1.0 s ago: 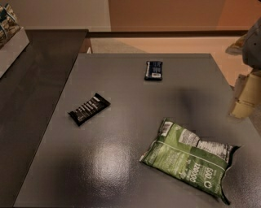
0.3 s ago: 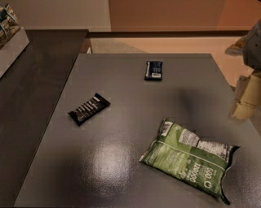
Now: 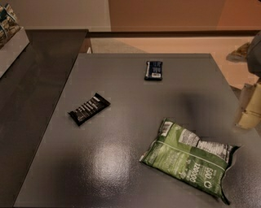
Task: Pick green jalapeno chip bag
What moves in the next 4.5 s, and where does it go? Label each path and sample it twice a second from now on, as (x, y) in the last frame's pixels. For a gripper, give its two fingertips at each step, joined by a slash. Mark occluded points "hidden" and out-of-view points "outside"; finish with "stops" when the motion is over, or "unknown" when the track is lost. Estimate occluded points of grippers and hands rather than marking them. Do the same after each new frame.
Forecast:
green jalapeno chip bag: (191, 158) (191, 158) (191, 158) (191, 158) (191, 158) (190, 158) (190, 154) (191, 145) (193, 132) (195, 107)
robot gripper: (227, 58)/(238, 130) (226, 77)/(241, 155) (224, 98)/(238, 182) (215, 118)/(225, 203) (206, 129)/(211, 205) (199, 139)/(200, 195) (198, 142)/(196, 176) (201, 135)/(197, 159) (205, 121)/(203, 145) (210, 93)/(207, 121)

